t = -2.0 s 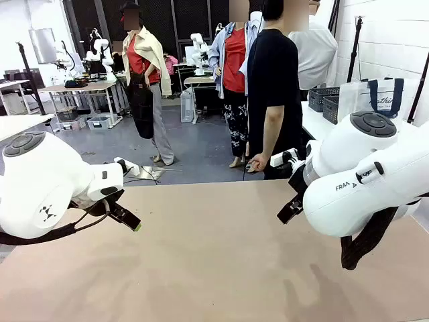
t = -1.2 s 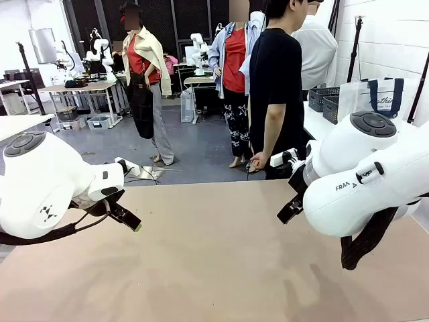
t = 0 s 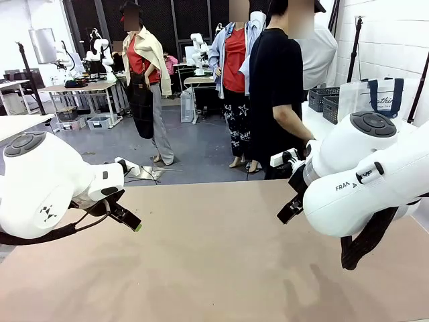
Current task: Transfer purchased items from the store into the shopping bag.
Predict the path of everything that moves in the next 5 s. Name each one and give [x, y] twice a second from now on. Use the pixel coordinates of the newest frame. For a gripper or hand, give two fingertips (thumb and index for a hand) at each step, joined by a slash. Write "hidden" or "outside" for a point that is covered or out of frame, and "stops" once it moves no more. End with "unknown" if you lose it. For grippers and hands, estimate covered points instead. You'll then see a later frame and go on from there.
translucent shopping bag with navy handles: [377, 109] [377, 109] [377, 109] [363, 106] [337, 110] [308, 117] [277, 130] [250, 151] [234, 176] [228, 197] [228, 196]
hand on the left: [316, 148]/[315, 154] [333, 121]/[336, 127] [340, 113]/[345, 116] [328, 104]/[332, 108] [304, 106]/[309, 109] [278, 110]/[285, 112] [255, 117]/[259, 124] [233, 134]/[234, 147] [215, 160]/[216, 175] [208, 177]/[206, 192] [206, 168]/[204, 181]
hand on the right: outside outside [318, 103]/[322, 107] [316, 103]/[322, 108] outside outside outside [271, 154]/[275, 167] [260, 182]/[263, 198] [257, 196]/[260, 212] [269, 174]/[273, 187]

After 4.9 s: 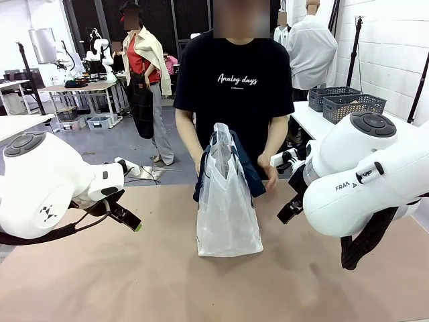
dark gray plastic basket: [354, 110] [354, 110] [354, 110] [354, 110] [354, 110] [354, 110] [354, 110] [354, 110] [354, 110] hidden [358, 99]
flat brown notebook: [350, 107] [350, 107] [350, 107] [350, 107] [350, 107] [350, 107] [350, 107] [350, 107] [350, 107] hidden [354, 99]
hand on the left: [205, 171]/[203, 184] [211, 158]/[209, 169] [207, 166]/[205, 177] [203, 174]/[200, 186] [208, 174]/[206, 187] [247, 170]/[243, 181] [280, 148]/[279, 157] [314, 125]/[315, 133] [348, 103]/[351, 109] outside [340, 102]/[346, 108]
hand on the right: [265, 175]/[269, 189] [284, 168]/[286, 178] [281, 167]/[283, 178] [278, 166]/[280, 177] [266, 166]/[268, 177] outside outside outside outside outside outside
robot's left gripper: [137, 229]/[116, 216] [137, 229]/[116, 216] [137, 229]/[116, 216] [137, 229]/[116, 216] [137, 229]/[116, 216] [137, 229]/[116, 216] [126, 198]/[104, 184] [121, 185]/[99, 169] [121, 186]/[99, 170] [133, 202]/[114, 187] [147, 170]/[129, 161]
robot's right gripper: [304, 205]/[281, 222] [304, 205]/[281, 222] [304, 205]/[281, 222] [304, 205]/[281, 222] [304, 205]/[281, 222] [303, 205]/[281, 221] [300, 191]/[279, 208] [308, 183]/[289, 201] [305, 184]/[286, 203] [303, 178]/[283, 194] [293, 150]/[270, 160]

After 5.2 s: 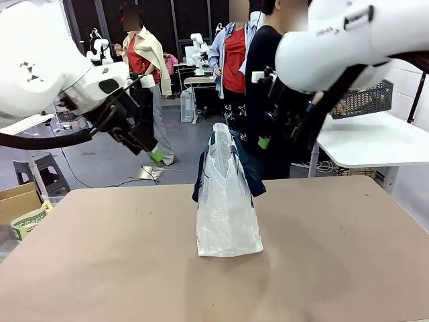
dark gray plastic basket: [358, 99] [353, 117] [329, 136] [316, 156] [324, 177] [340, 199] stops
flat brown notebook: [354, 99] [347, 117] [323, 136] [309, 156] [316, 175] [327, 195] [327, 196] [327, 198] [330, 184] [316, 134] hidden
yellow utility knife: hidden hidden hidden [326, 166] [334, 191] [350, 219] [350, 221] stops
hand on the left: [340, 102]/[346, 108] [323, 111]/[330, 121] [292, 122]/[297, 136] [274, 133]/[277, 150] [281, 145]/[281, 164] [294, 159]/[293, 181] [290, 158]/[290, 174] [285, 156]/[287, 167] [292, 142]/[294, 149] [297, 120]/[297, 128] [273, 115]/[274, 123]
hand on the right: outside [318, 101]/[323, 103] [298, 113]/[306, 120] [288, 126]/[295, 137] [298, 140]/[299, 153] [316, 154]/[312, 169] [323, 167]/[330, 179] [330, 180]/[347, 189] [341, 169]/[358, 179] [328, 117]/[333, 128] [324, 150]/[334, 160]
robot's left gripper: [160, 160]/[141, 153] [169, 156]/[151, 151] [195, 142]/[169, 145] [219, 139]/[192, 147] [219, 145]/[191, 153] [217, 152]/[189, 161] [216, 160]/[188, 168] [216, 160]/[190, 168] [209, 161]/[196, 165] [202, 163]/[201, 163] [195, 166]/[195, 166]
robot's right gripper: [286, 137]/[261, 146] [278, 130]/[253, 139] [274, 128]/[244, 130] [259, 129]/[230, 129] [251, 137]/[222, 134] [251, 150]/[221, 146] [251, 161]/[221, 157] [248, 161]/[220, 158] [236, 161]/[224, 159] [231, 164]/[231, 164] [250, 168]/[249, 168]

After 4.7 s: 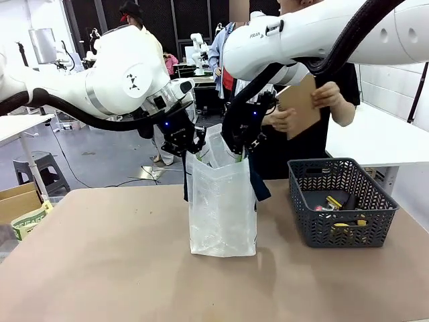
flat brown notebook: [298, 105] hidden [256, 97] [259, 100] [261, 101] [265, 101] [267, 101] stops
black flashlight: [349, 206] [349, 206] [345, 205] [328, 198] [318, 196] [319, 199] [327, 197] [339, 196] [343, 203] [340, 185] [348, 146]
small red and yellow pack: [323, 211] [323, 211] [320, 209] [320, 209] [320, 209] [316, 206] [319, 199] [328, 197] [330, 202] [328, 187] [334, 143]
yellow utility knife: [351, 224] [351, 224] [351, 224] [351, 224] [351, 224] [351, 224] [351, 224] [350, 224] [349, 223] [347, 214] [347, 214]
hand on the left: [294, 110]/[293, 119] [258, 119]/[261, 126] [256, 119]/[261, 126] [258, 120]/[262, 127] [259, 121]/[263, 127] [263, 121]/[267, 127] [265, 121]/[269, 127] [265, 121]/[269, 127] [265, 121]/[269, 127] [265, 121]/[270, 127] [258, 119]/[267, 125]
hand on the right: [313, 95]/[314, 103] [331, 187]/[347, 198] [332, 205]/[350, 211] [320, 199]/[332, 210] [312, 195]/[322, 209] [312, 198]/[326, 208] [317, 195]/[334, 206] [329, 194]/[347, 207] [335, 201]/[353, 214] [330, 178]/[347, 194] [339, 135]/[349, 154]
robot's left gripper: [200, 164]/[200, 164] [191, 168]/[191, 168] [189, 169]/[189, 169] [190, 169]/[190, 169] [190, 168]/[190, 168] [184, 167]/[184, 167] [178, 166]/[177, 166] stops
robot's right gripper: [236, 166]/[236, 166] [256, 167]/[256, 167] [260, 165]/[260, 165] [260, 166]/[259, 166] [261, 167]/[261, 167] [265, 166]/[264, 166] stops

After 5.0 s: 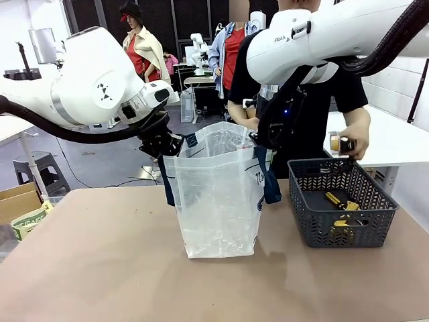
flat brown notebook: [268, 103] [241, 86] [214, 69] [200, 84] [207, 149] [213, 213] [213, 226] stops
black flashlight: [348, 146] [330, 131] [312, 117] [293, 106] [274, 99] [255, 91] [225, 93] [226, 123] [225, 225] [226, 232] [227, 235]
small red and yellow pack: [334, 143] hidden hidden hidden hidden [240, 88] [214, 90] [213, 125] [216, 225] [228, 225] [233, 225]
hand on the left: [258, 119]/[267, 125] [228, 91]/[239, 101] [198, 63]/[211, 76] [185, 55]/[195, 70] [199, 77]/[200, 91] [212, 100]/[204, 112] [198, 65]/[194, 78] [201, 78]/[199, 89] [204, 89]/[202, 98] [223, 108]/[221, 116] [280, 134]/[277, 143]
hand on the right: [339, 135]/[349, 154] [324, 125]/[330, 141] [309, 115]/[311, 128] [292, 105]/[293, 117] [274, 96]/[275, 108] [256, 86]/[258, 99] [225, 88]/[216, 103] [218, 117]/[228, 131] [210, 138]/[231, 150] [263, 124]/[272, 135] [310, 166]/[327, 174]

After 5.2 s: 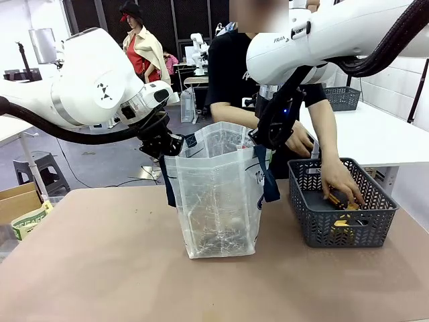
yellow and black screwdriver: [340, 207] [340, 207] [339, 202] [329, 170] [305, 101] hidden [221, 107] [223, 143] [218, 240] stops
yellow utility knife: [347, 214] [344, 214] [341, 205] [334, 172] [308, 103] hidden [225, 98] [225, 140] [216, 238] [220, 240] [220, 240]
small dark tool with red tip: hidden hidden hidden [321, 211] hidden [219, 101] [202, 105] [205, 126] [206, 150] [214, 240] [214, 240]
hand on the left: [312, 146]/[310, 156] [322, 201]/[317, 211] [326, 207]/[322, 214] [322, 186]/[318, 193] [312, 138]/[309, 146] [222, 94]/[224, 103] [212, 99]/[204, 108] [216, 125]/[202, 130] [223, 127]/[210, 137] [254, 128]/[247, 132] [305, 182]/[298, 186]
hand on the right: [326, 197]/[353, 205] [333, 205]/[351, 209] [333, 199]/[350, 206] [324, 167]/[334, 176] [303, 98]/[304, 109] [252, 93]/[258, 101] [218, 103]/[221, 122] [218, 129]/[229, 144] [222, 87]/[224, 98] [279, 126]/[286, 132] [323, 182]/[331, 184]

